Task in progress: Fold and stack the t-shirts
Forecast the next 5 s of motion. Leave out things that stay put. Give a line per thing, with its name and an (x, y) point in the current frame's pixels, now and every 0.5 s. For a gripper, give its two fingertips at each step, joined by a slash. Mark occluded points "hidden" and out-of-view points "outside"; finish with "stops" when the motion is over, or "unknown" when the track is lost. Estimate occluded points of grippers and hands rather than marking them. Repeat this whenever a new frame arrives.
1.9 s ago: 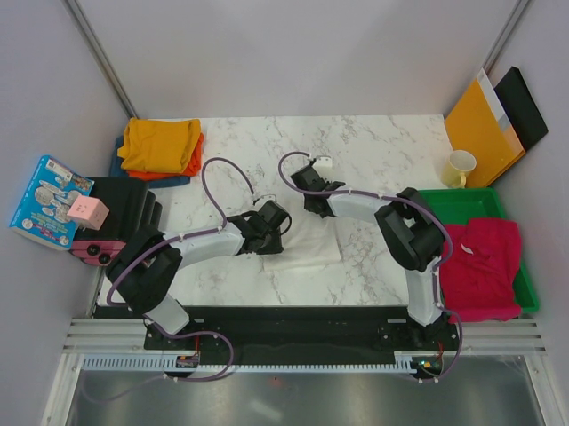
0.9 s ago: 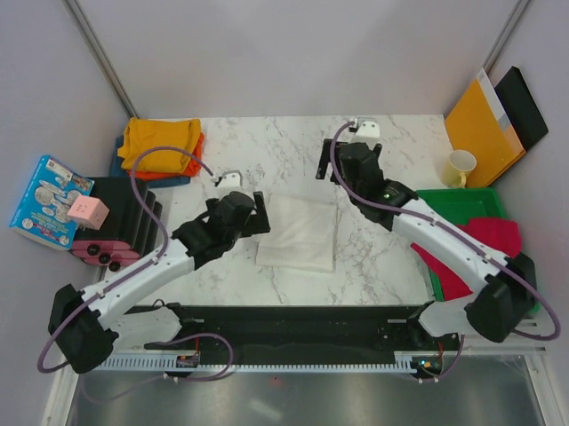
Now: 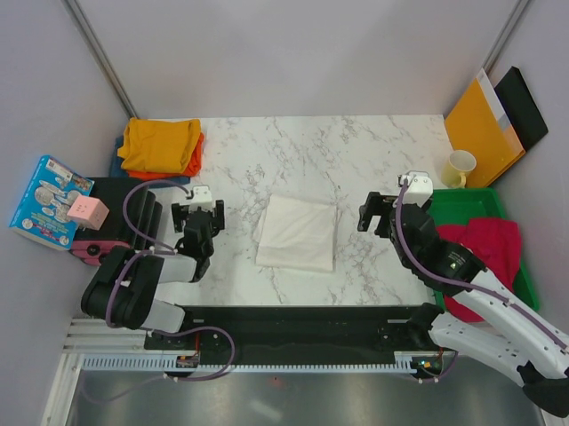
robot's left gripper: (184, 210)/(212, 208) (179, 204)/(208, 199) (165, 211)/(194, 203) (187, 202)/(215, 207) (194, 199)/(221, 203) (191, 201)/(218, 204) (191, 201)/(218, 204) (206, 165)/(231, 170) (237, 207)/(252, 209) (245, 223)/(259, 223) (258, 227)/(275, 226)
robot's right gripper: (361, 208)/(394, 209) (364, 211)/(397, 213) (364, 212)/(397, 215) (361, 214)/(393, 216) (352, 218)/(384, 219) (340, 212)/(371, 212) (323, 194)/(355, 197) (315, 214)/(339, 214) (303, 223)/(303, 223) (307, 225)/(307, 225) (308, 226)/(308, 226)

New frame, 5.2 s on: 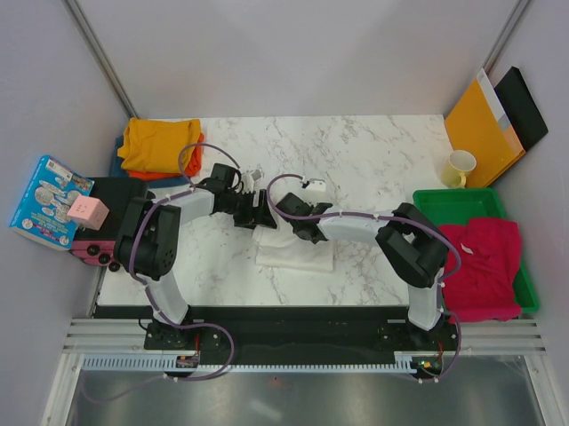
folded white t-shirt: (297, 233) (297, 233) (299, 234) (287, 209) (275, 184) (254, 155) (230, 137) (196, 129) (176, 127) (172, 132) (168, 134)
robot's left gripper: (260, 228)/(276, 227) (266, 232)/(276, 231) (273, 236)/(273, 236) (267, 223)/(267, 223) (261, 179)/(261, 179) (246, 131)/(246, 131) (222, 124)/(222, 124) (177, 113)/(177, 113) (143, 114)/(143, 114) (143, 128)/(143, 128) (138, 144)/(138, 144)
robot's right gripper: (308, 226)/(308, 226) (308, 226)/(308, 226) (308, 226)/(309, 226) (291, 198)/(313, 200) (311, 199)/(334, 202) (320, 201)/(344, 204) (322, 207)/(346, 211) (320, 211)/(343, 215) (318, 214)/(340, 219) (317, 217)/(339, 221) (315, 219)/(338, 223)

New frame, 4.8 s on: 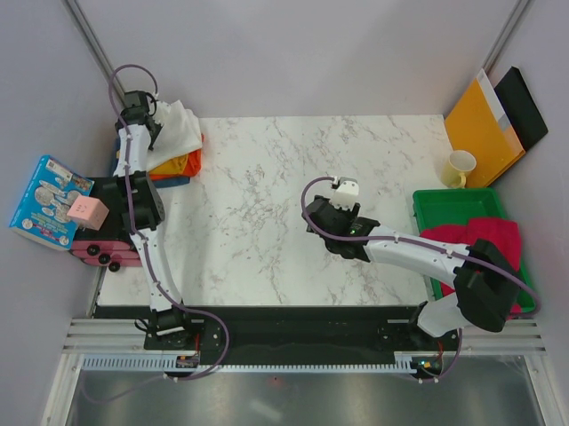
folded white t-shirt: (169, 135) (166, 133) (163, 127) (159, 130) (155, 135) stops
robot's left gripper: (141, 146)/(141, 146) (134, 143)/(134, 143) (128, 123)/(128, 123) (125, 118)/(125, 118) (123, 134)/(141, 145) (122, 107)/(152, 118) (155, 141)/(178, 147) (166, 147)/(190, 154) (150, 108)/(150, 108) (143, 144)/(143, 144) (138, 116)/(155, 117)
robot's right gripper: (316, 218)/(338, 222) (313, 223)/(336, 226) (311, 226)/(333, 229) (307, 225)/(330, 228) (310, 227)/(332, 230) (299, 225)/(322, 227) (299, 225)/(322, 227) (299, 227)/(322, 229) (300, 228)/(323, 230) (304, 232)/(327, 235) (299, 235)/(322, 237)

